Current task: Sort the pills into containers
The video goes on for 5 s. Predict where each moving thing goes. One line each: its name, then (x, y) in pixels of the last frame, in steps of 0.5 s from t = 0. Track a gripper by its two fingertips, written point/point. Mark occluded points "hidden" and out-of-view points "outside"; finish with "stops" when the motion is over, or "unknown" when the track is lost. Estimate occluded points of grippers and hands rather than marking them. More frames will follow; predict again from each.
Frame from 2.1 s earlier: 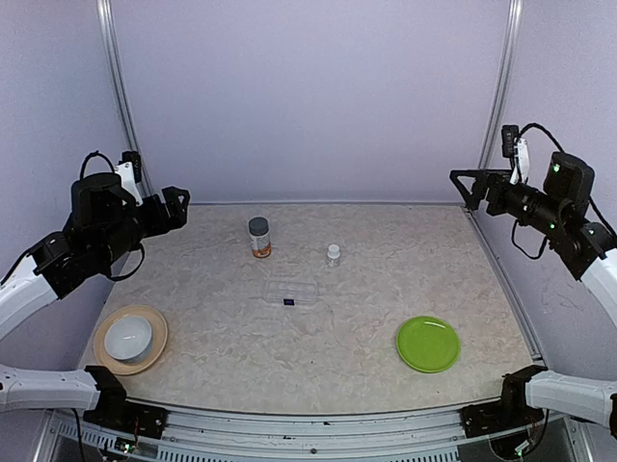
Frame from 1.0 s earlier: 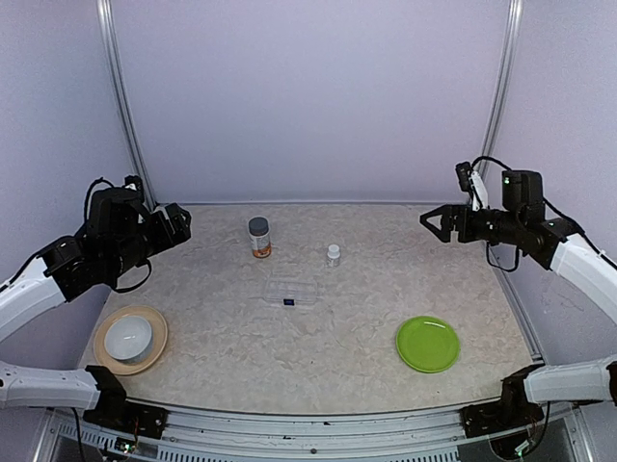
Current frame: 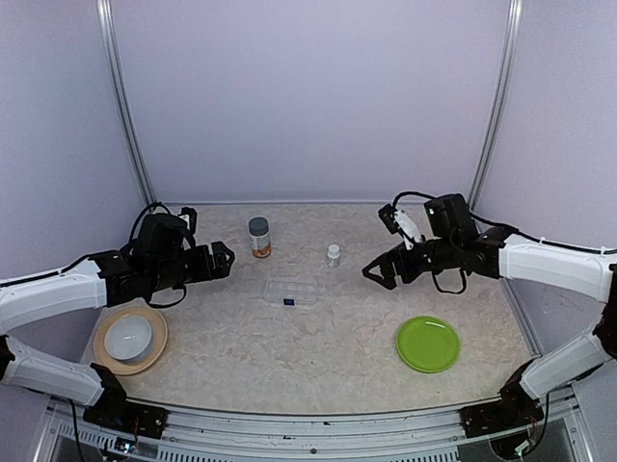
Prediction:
clear pill organizer with blue latch: (290, 293) (290, 293) (290, 293) (290, 293) (290, 293) (290, 293) (289, 293) (288, 293) (291, 284) (300, 262) (305, 260)
robot's left gripper: (197, 262)/(233, 255) (210, 266)/(245, 262) (213, 271)/(247, 267) (213, 270)/(247, 266) (215, 271)/(248, 266) (217, 270)/(249, 266) (217, 270)/(249, 266) (218, 271)/(250, 267) (218, 272)/(250, 267) (223, 277)/(254, 272) (261, 288)/(285, 286)
robot's right gripper: (364, 273)/(389, 257) (330, 295)/(351, 270) (315, 293)/(332, 265) (309, 296)/(323, 265) (306, 296)/(317, 265) (305, 306)/(314, 275) (303, 310)/(309, 280) (302, 309)/(306, 285) (303, 308)/(308, 288) (311, 282)/(322, 262) (317, 283)/(333, 266)

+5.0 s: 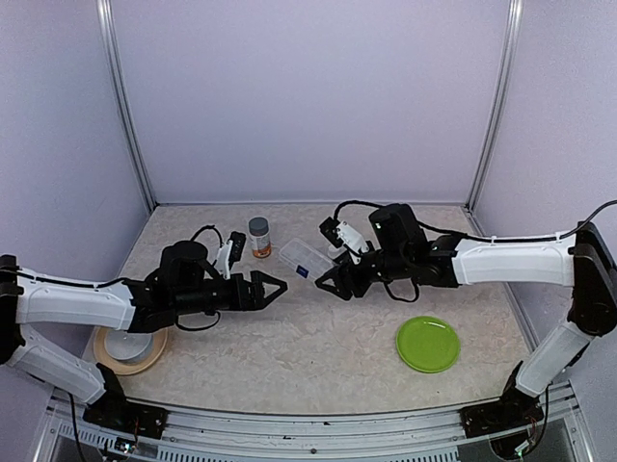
clear pill organizer with blue latch: (306, 260) (309, 261) (314, 255) (315, 252) (316, 252) (315, 256) (314, 257) (314, 262) (314, 268) (313, 267) (310, 264)
robot's left gripper: (261, 288)/(285, 286) (291, 274)/(309, 271) (304, 279)/(318, 273) (313, 273)/(322, 268) (312, 274)/(320, 270) (309, 276)/(317, 272) (308, 276)/(315, 272) (305, 280)/(310, 278) (301, 270)/(305, 269) (299, 281)/(307, 276) (305, 280)/(310, 275)
robot's right gripper: (317, 283)/(333, 266) (319, 287)/(336, 272) (323, 282)/(341, 270) (323, 280)/(341, 268) (323, 280)/(341, 267) (322, 283)/(340, 270) (322, 285)/(339, 272) (321, 287)/(338, 273) (322, 294)/(340, 281) (321, 292)/(337, 278) (320, 290)/(336, 277)

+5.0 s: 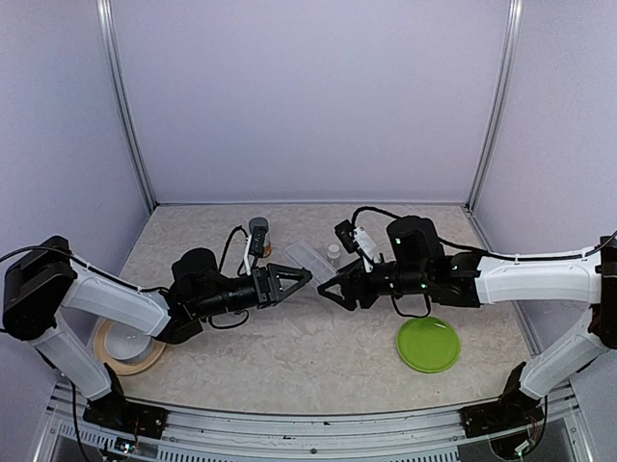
clear pill organizer with blue latch: (310, 264) (311, 260) (311, 262) (312, 263) (311, 263) (308, 262) (306, 255) (304, 252) (304, 251) (314, 260) (329, 279)
robot's left gripper: (305, 280)/(310, 275) (306, 279)/(310, 275) (305, 281)/(311, 275) (306, 282)/(310, 279) (306, 282)/(309, 279) (302, 281)/(305, 277) (300, 274)/(302, 271) (298, 273)/(299, 269) (298, 271)/(298, 268) (304, 275)/(298, 277) (300, 264)/(293, 267)
robot's right gripper: (320, 290)/(336, 277) (320, 287)/(338, 272) (320, 291)/(339, 274) (320, 292)/(339, 274) (319, 292)/(339, 273) (316, 289)/(336, 271) (313, 284)/(332, 268) (311, 283)/(330, 268) (310, 282)/(328, 268) (327, 293)/(348, 282) (333, 298)/(353, 285)

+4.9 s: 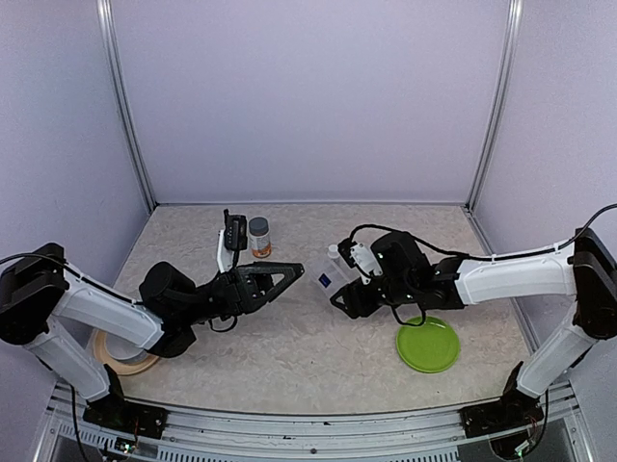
clear pill organizer with blue latch: (331, 277) (322, 285) (314, 294) (305, 310) (306, 335) stops
robot's left gripper: (302, 268)/(293, 272) (289, 266)/(291, 266) (273, 270)/(284, 274) (274, 271)/(289, 294) (303, 296)/(312, 322) (302, 311)/(308, 334) (302, 324)/(306, 340) (307, 335)/(308, 341) (311, 341)/(311, 343) (314, 330)/(315, 332) (307, 316)/(308, 317)
robot's right gripper: (333, 300)/(353, 288) (332, 302)/(347, 283) (328, 315)/(338, 292) (323, 331)/(329, 307) (325, 352)/(328, 328) (324, 352)/(327, 328) (324, 349)/(326, 325) (326, 350)/(328, 325) (329, 351)/(332, 326) (323, 343)/(333, 308) (335, 332)/(352, 301)

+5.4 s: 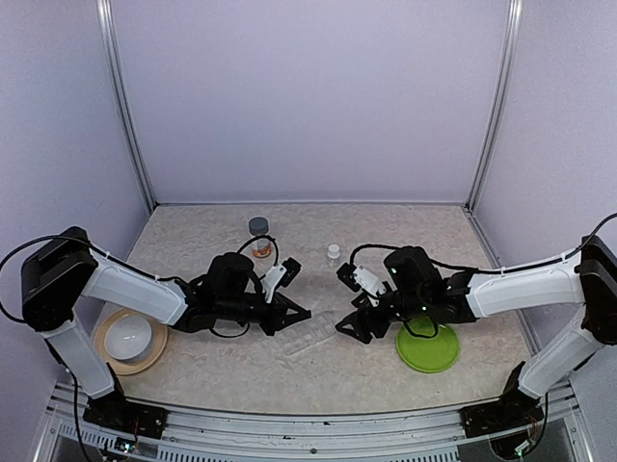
clear pill organizer with blue latch: (307, 332) (308, 334) (308, 330) (307, 329) (307, 328) (307, 328) (307, 325) (307, 322) (305, 319) (304, 316) (302, 314)
robot's left gripper: (305, 314)/(306, 314) (306, 310)/(307, 311) (306, 309)/(307, 310) (303, 305)/(306, 306) (289, 299)/(302, 304) (281, 301)/(304, 317) (270, 303)/(298, 321) (262, 298)/(290, 310) (262, 296)/(290, 305) (265, 291)/(294, 295) (263, 286)/(293, 288)
robot's right gripper: (338, 327)/(354, 304) (334, 323)/(348, 309) (331, 321)/(344, 311) (331, 320)/(344, 310) (329, 321)/(341, 311) (328, 321)/(341, 311) (328, 321)/(341, 311) (328, 322)/(340, 312) (325, 324)/(337, 312) (324, 326)/(335, 313) (321, 328)/(338, 310)

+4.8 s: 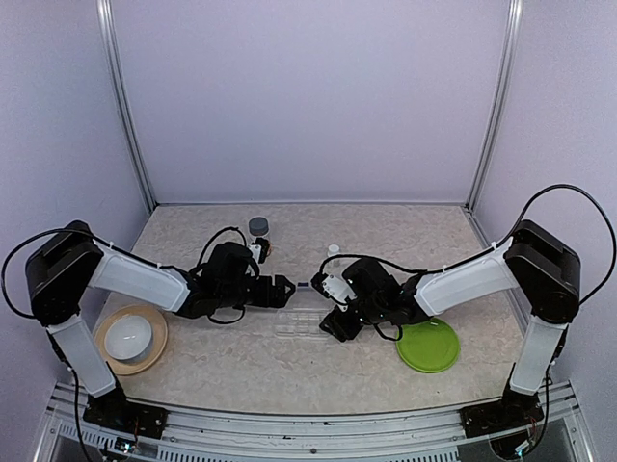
robot's left gripper: (264, 286)/(293, 289) (262, 294)/(293, 297) (265, 292)/(295, 294) (261, 291)/(292, 297) (255, 285)/(289, 291) (247, 277)/(282, 282) (243, 290)/(279, 295) (253, 300)/(291, 309) (262, 324)/(298, 343) (259, 336)/(294, 358) (257, 327)/(293, 346)
robot's right gripper: (322, 328)/(337, 311) (321, 328)/(338, 309) (321, 328)/(339, 308) (321, 328)/(339, 308) (323, 327)/(344, 306) (322, 310)/(342, 295) (333, 308)/(357, 295) (330, 253)/(360, 243) (329, 259)/(351, 250) (332, 257)/(343, 252) (343, 260)/(350, 257)

